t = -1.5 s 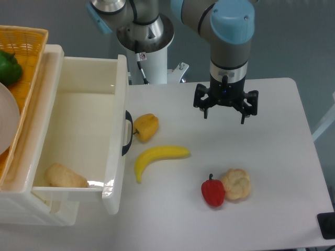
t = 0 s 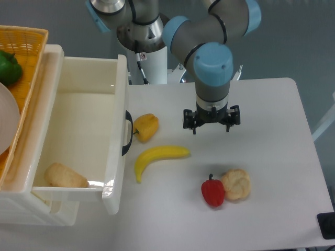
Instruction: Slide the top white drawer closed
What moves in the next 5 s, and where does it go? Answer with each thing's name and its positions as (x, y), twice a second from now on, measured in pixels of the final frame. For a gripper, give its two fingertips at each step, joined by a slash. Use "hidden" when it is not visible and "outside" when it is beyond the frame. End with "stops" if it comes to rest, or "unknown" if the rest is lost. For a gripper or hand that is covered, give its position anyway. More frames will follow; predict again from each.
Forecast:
white drawer with black handle: (84, 132) (84, 132) (84, 132) (84, 132) (84, 132) (84, 132) (84, 132) (79, 132) (74, 132) (69, 131) (64, 131)
oblong tan bread piece: (65, 177) (65, 177) (65, 177) (65, 177) (65, 177) (65, 177) (65, 177) (60, 176) (54, 176) (49, 176) (44, 176)
gripper: (225, 129)/(194, 131) (210, 140)/(180, 145) (190, 147)/(160, 148) (183, 150)/(153, 150) (180, 151)/(151, 150) (174, 151)/(145, 149) (171, 152)/(142, 150) (166, 151)/(137, 149) (161, 152)/(131, 149) (156, 152)/(126, 148) (152, 150)/(122, 146)

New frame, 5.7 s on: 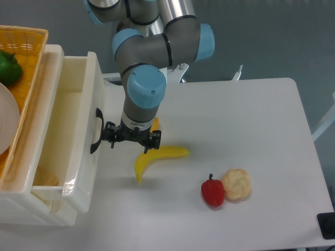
white drawer with black handle: (57, 131) (52, 130) (47, 130) (41, 130) (38, 130) (36, 130) stops
oblong tan bread piece: (37, 176) (32, 176) (27, 176) hidden hidden hidden hidden hidden hidden hidden hidden
gripper: (144, 151)/(113, 146) (139, 151)/(108, 146) (134, 151)/(103, 145) (128, 150)/(97, 144) (123, 150)/(92, 144) (121, 150)/(90, 144) (121, 150)/(90, 144) (124, 151)/(93, 144) (145, 152)/(114, 147) (196, 143)/(166, 137) (239, 133)/(209, 124)

